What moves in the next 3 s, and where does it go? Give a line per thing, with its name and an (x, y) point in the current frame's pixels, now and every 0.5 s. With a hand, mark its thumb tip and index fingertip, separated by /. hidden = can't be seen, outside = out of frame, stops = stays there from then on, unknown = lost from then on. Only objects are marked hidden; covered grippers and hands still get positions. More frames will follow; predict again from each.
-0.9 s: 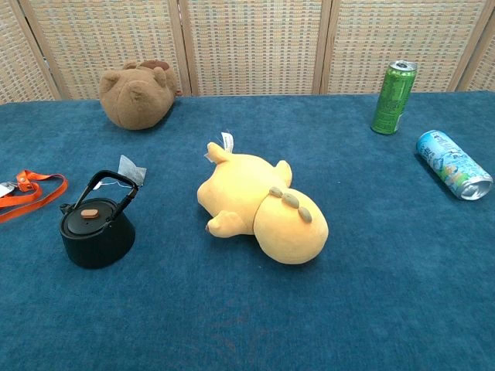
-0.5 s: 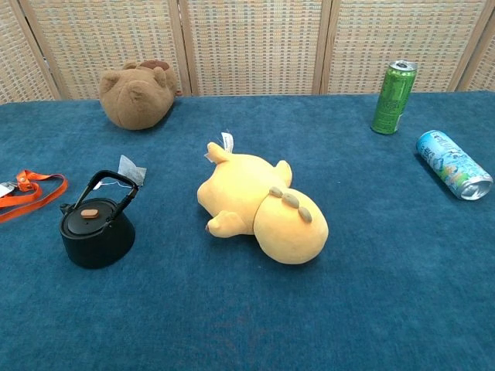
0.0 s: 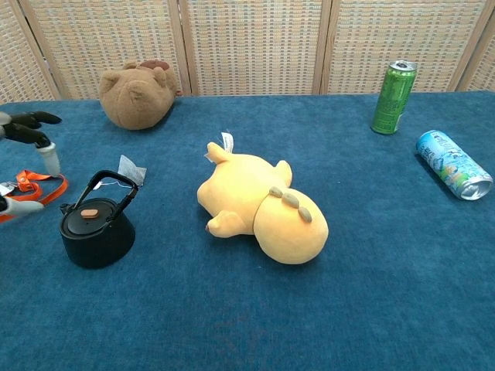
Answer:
black kettle lid with wooden knob: (90, 217) (90, 217) (90, 217) (89, 217) (89, 203) (29, 186) (4, 230)
left robot hand: (42, 206)/(55, 174) (68, 206)/(77, 191) (80, 217)/(87, 204) (83, 217)/(89, 206) (85, 202)/(90, 192) (24, 185)/(30, 174) (0, 228)/(3, 219)

